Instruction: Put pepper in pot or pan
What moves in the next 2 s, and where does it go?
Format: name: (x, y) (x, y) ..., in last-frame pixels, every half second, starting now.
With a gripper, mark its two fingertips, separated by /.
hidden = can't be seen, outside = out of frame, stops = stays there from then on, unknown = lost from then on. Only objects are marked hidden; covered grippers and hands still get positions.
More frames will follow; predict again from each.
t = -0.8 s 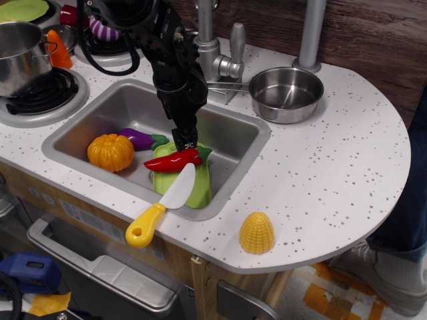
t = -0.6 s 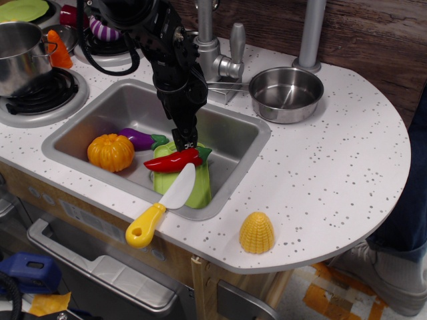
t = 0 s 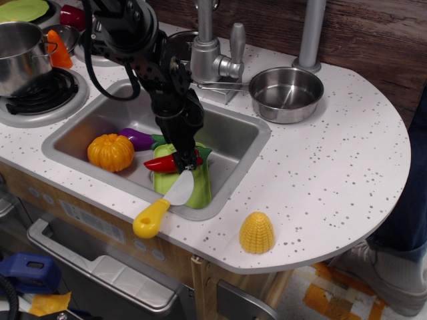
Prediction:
red chili pepper: (178, 161) (182, 155) (199, 134) (216, 113) (233, 92)
black gripper: (187, 172)/(185, 153) (186, 172)/(187, 152) (205, 152)/(206, 133) (223, 132)/(225, 113) (241, 113)/(244, 94)

